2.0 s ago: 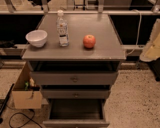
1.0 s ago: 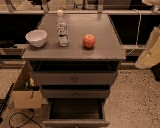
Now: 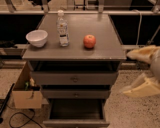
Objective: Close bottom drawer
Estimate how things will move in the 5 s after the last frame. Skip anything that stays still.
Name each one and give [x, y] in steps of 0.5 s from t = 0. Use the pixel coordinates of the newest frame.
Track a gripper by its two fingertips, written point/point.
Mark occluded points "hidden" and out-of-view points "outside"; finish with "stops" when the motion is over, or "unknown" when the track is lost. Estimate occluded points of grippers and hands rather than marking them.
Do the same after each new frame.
robot gripper with tan fingers: [128, 55]/[120, 91] [116, 79]/[114, 92] [114, 86]/[113, 89] [114, 86]/[113, 89] [114, 87]/[114, 90] [116, 87]/[116, 90] [118, 83]/[118, 85] [114, 88]/[114, 90] [110, 93]/[110, 95] [108, 98]/[108, 100] [110, 103]/[110, 106]

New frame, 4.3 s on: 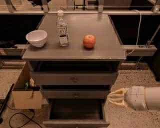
robot gripper with tan fingers: [108, 96]/[108, 98] [109, 101]/[109, 104] [111, 106]/[111, 109] [111, 111]/[110, 115] [106, 115]/[106, 118] [101, 119]/[101, 122] [99, 121]/[99, 124] [97, 122]/[97, 124] stops

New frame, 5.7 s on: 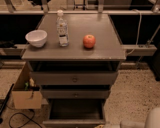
gray bottom drawer: [76, 112] [76, 112] [76, 112] [76, 112] [76, 112] [77, 107] [77, 102] stops
robot gripper with tan fingers: [94, 127]/[94, 127] [94, 127]/[94, 127] [94, 127]/[94, 127] [93, 127]/[93, 127] [90, 125]/[90, 127] [90, 118]/[89, 127] [89, 114]/[88, 127] [88, 118]/[86, 125] [88, 121]/[88, 123] [88, 118]/[88, 120] [88, 115]/[88, 117]

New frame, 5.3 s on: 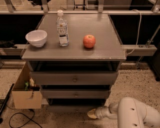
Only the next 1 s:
robot gripper with tan fingers: [88, 113]/[88, 115] [89, 112]/[88, 117] [92, 106]/[88, 123]

